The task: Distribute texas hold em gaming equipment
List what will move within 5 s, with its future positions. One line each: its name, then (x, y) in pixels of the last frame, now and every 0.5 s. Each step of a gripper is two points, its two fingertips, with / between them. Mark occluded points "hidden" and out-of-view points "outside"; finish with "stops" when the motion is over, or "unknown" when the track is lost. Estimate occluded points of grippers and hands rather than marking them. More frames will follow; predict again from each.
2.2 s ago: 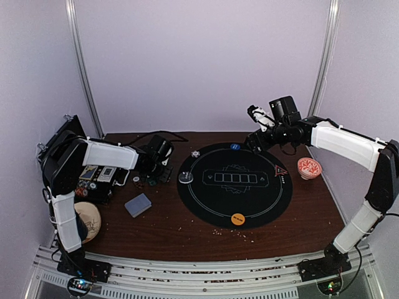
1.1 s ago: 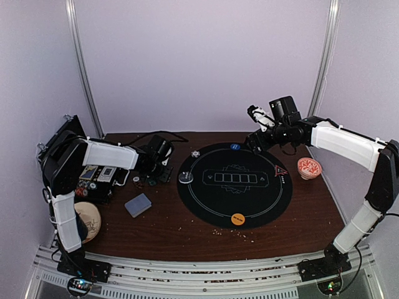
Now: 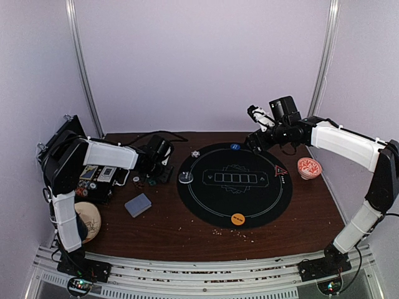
left gripper: (161, 182)/(167, 183) (160, 182)/(167, 183) (160, 182)/(166, 183) (164, 183)/(170, 185) (173, 187)/(179, 189) (195, 210)/(201, 213) (208, 225)/(214, 229) (211, 229)/(217, 234) (213, 231)/(218, 235) stops
right gripper: (251, 150)/(258, 154) (251, 150)/(258, 154) (251, 150)/(258, 154) (251, 150)/(258, 154) (252, 149)/(259, 154) (257, 142)/(263, 149) (259, 140)/(265, 147) stops

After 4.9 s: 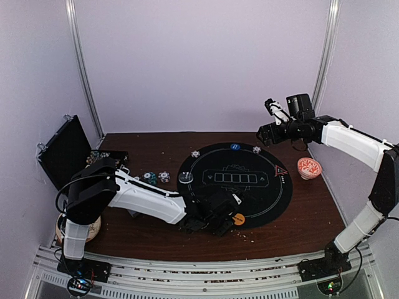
left gripper: (214, 232)/(220, 237) (213, 231)/(221, 236) (200, 208)/(211, 213) (163, 189)/(175, 191) (147, 186)/(158, 187) (143, 184)/(154, 186) (144, 182)/(153, 184) (145, 181)/(153, 183) stops

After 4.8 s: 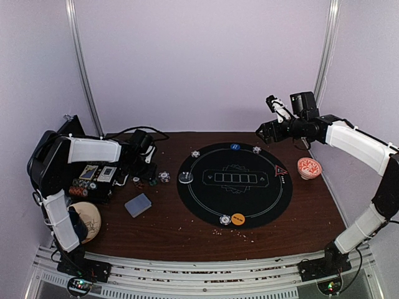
left gripper: (146, 180)/(152, 181) (146, 180)/(152, 181) (146, 180)/(152, 181) (146, 177)/(152, 179) (174, 174)/(180, 176) (211, 182)/(217, 185) (220, 189)/(227, 194) (215, 183)/(224, 187) (191, 183)/(200, 186) (169, 195)/(179, 197) (162, 198)/(172, 200)
right gripper: (258, 136)/(267, 144) (258, 135)/(267, 143) (258, 135)/(267, 143) (258, 135)/(267, 143) (262, 132)/(270, 141) (269, 126)/(275, 136) (270, 124)/(277, 134) (265, 130)/(272, 139) (238, 156)/(247, 162) (219, 175)/(228, 181) (216, 181)/(227, 188)

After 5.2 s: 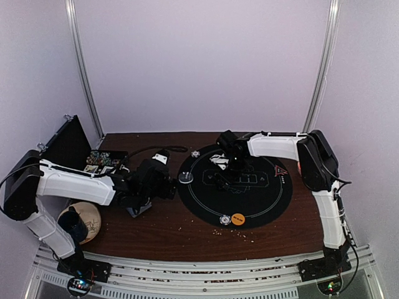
left gripper: (161, 198)/(172, 199) (160, 197)/(171, 198) (160, 197)/(171, 199) (160, 197)/(171, 199) (160, 197)/(171, 199) (160, 198)/(171, 200) (162, 200)/(172, 202) (163, 202)/(174, 204) (164, 203)/(175, 205) stops
right gripper: (216, 183)/(226, 189) (218, 183)/(227, 188) (221, 183)/(227, 187) (223, 182)/(228, 186) (226, 179)/(231, 183) (234, 152)/(239, 155) (243, 144)/(248, 147) (245, 147)/(250, 149) stops

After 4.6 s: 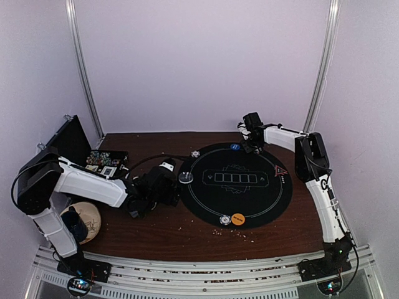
left gripper: (165, 204)/(176, 206) (166, 204)/(176, 206) (166, 204)/(176, 206) (166, 204)/(176, 206) (164, 203)/(175, 204) (152, 191)/(162, 192) (146, 185)/(156, 186) (147, 184)/(157, 186) (146, 185)/(155, 187) stops
right gripper: (246, 149)/(251, 151) (245, 149)/(252, 151) (243, 146)/(251, 149) (241, 141)/(249, 145) (240, 122)/(246, 127) (238, 141)/(245, 148) (239, 161)/(248, 168) (237, 166)/(246, 173) stops

